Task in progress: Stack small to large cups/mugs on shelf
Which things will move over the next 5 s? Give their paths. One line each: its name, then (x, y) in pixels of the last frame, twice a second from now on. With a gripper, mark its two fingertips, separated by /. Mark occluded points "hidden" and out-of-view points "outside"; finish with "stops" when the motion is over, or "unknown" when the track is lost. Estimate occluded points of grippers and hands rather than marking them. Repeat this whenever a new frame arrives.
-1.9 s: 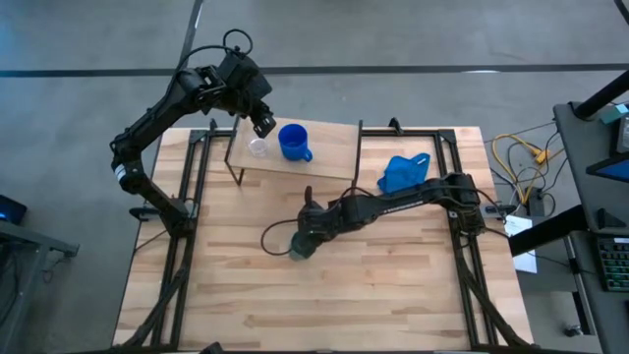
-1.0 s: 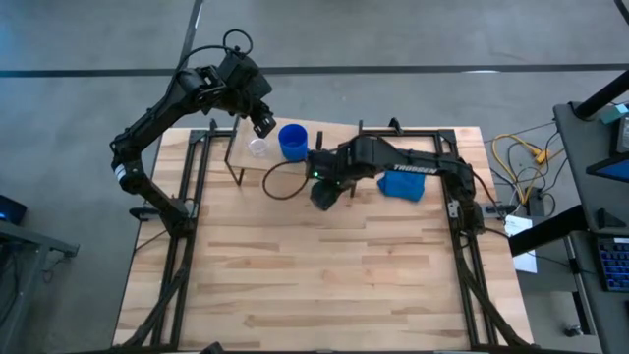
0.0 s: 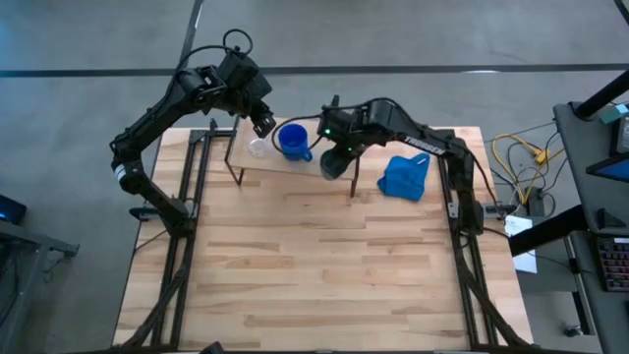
green cup: (333, 164) (337, 153) (339, 147) (339, 149) stops
robot's left gripper: (269, 108)/(272, 112) (269, 108)/(272, 113) (269, 110)/(272, 114) (269, 110)/(272, 114) (269, 110)/(272, 114) (269, 110)/(272, 114) (269, 110)/(272, 114) (271, 129)/(274, 133) (238, 145)/(239, 149) (219, 147)/(219, 152) (217, 155)/(217, 159)
robot's right gripper: (340, 154)/(341, 154) (347, 138)/(347, 138) (348, 136)/(348, 136) (348, 141)/(348, 141) (342, 140)/(343, 139) (342, 139)/(343, 138) (343, 131)/(344, 130) (362, 139)/(363, 138) (371, 163)/(371, 162) (372, 179)/(373, 178) (383, 176)/(383, 175)

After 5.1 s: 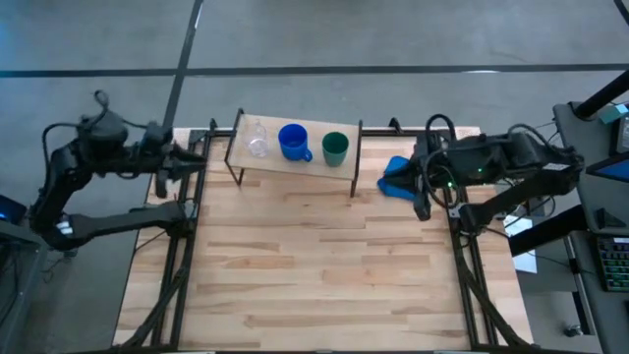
robot's left gripper: (216, 157)/(216, 161) (204, 149)/(204, 154) (191, 156)/(191, 161) (206, 166)/(206, 172) (209, 167)/(208, 172) (238, 176)/(236, 181) (232, 191)/(229, 196) (231, 180)/(230, 184) (238, 181)/(238, 184) (247, 183)/(247, 186) (248, 184)/(248, 187)
robot's right gripper: (384, 179)/(384, 178) (370, 174)/(370, 172) (393, 169)/(393, 168) (393, 179)/(393, 178) (400, 173)/(400, 172) (396, 186)/(396, 185) (393, 187)/(393, 186) (394, 180)/(394, 180) (392, 184)/(393, 183) stops

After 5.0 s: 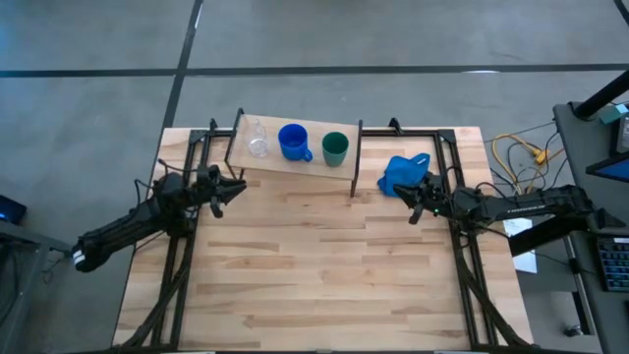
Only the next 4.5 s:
robot's right gripper: (392, 187)/(392, 186) (392, 187)/(392, 186) (392, 187)/(392, 186) (392, 186)/(392, 186) (392, 186)/(392, 186) (393, 185)/(393, 185) (400, 180)/(400, 179) (410, 174)/(410, 174) stops

